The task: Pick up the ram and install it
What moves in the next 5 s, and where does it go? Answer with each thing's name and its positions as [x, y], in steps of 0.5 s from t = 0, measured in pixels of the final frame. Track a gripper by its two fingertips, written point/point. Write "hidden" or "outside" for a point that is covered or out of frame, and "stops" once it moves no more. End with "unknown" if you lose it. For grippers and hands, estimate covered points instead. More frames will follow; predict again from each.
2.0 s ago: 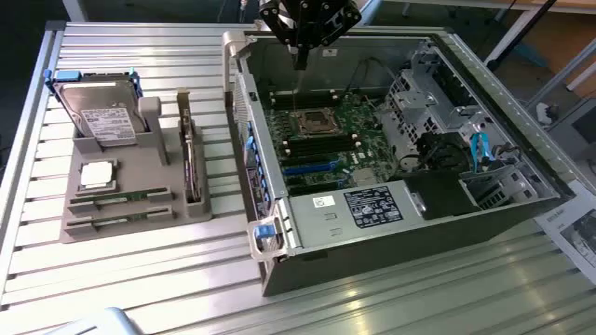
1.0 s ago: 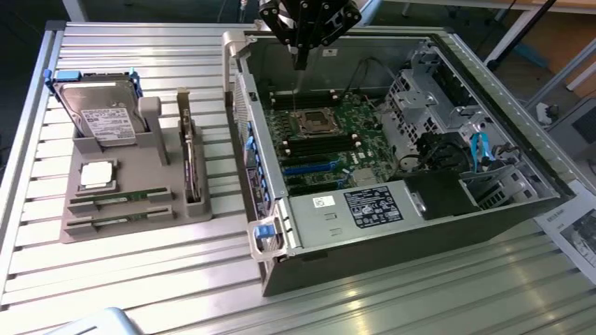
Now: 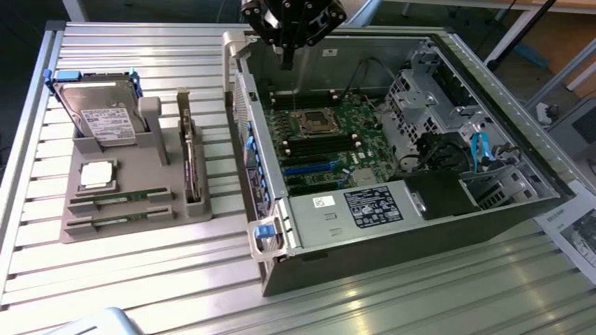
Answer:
black robot gripper: [284, 69]/[290, 69] [273, 70]/[278, 70] [262, 70]/[268, 70] [251, 71]/[257, 71] [240, 71]/[245, 71] [228, 72]/[233, 72] [214, 72]/[220, 72] [200, 72]/[206, 72] [186, 73]/[192, 73] [171, 73]/[178, 73] [156, 74]/[163, 74]

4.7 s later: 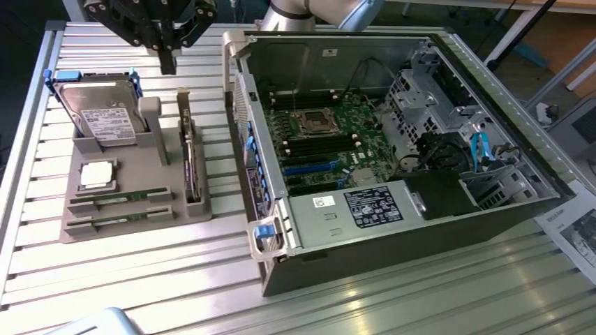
black robot gripper: [166, 73]/[172, 73] [150, 74]/[157, 74] [135, 75]/[141, 75] [122, 76]/[128, 76] [110, 76]/[117, 76] [99, 77]/[106, 77] [87, 77]/[95, 77] [83, 78]/[90, 78] [83, 79]/[90, 79] [81, 84]/[89, 84] [81, 89]/[88, 88]

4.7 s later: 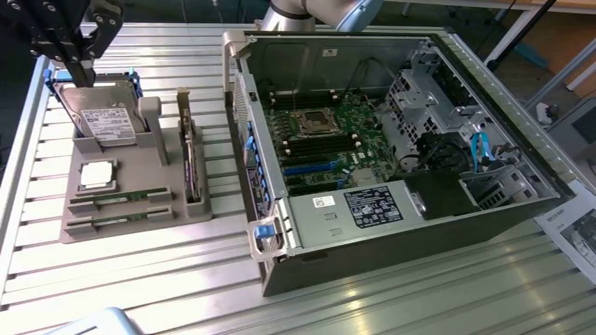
black robot gripper: [81, 87]/[88, 86] [80, 90]/[88, 90] [80, 94]/[87, 94] [79, 98]/[87, 98] stops

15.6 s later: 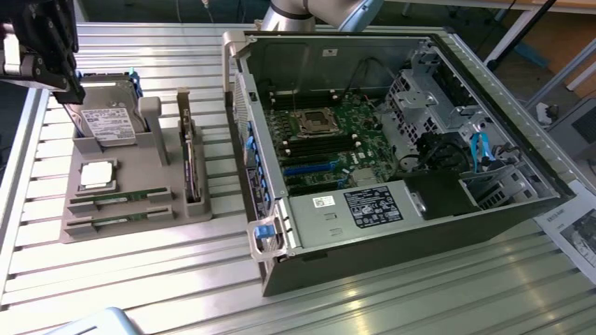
black robot gripper: [74, 101]/[75, 98] [74, 101]/[75, 98] [74, 104]/[75, 99] [74, 104]/[76, 99] [75, 103]/[77, 99] [75, 104]/[77, 99] [75, 105]/[77, 100] [75, 106]/[77, 101] [76, 108]/[78, 104] [78, 114]/[79, 109] [79, 119]/[81, 114]

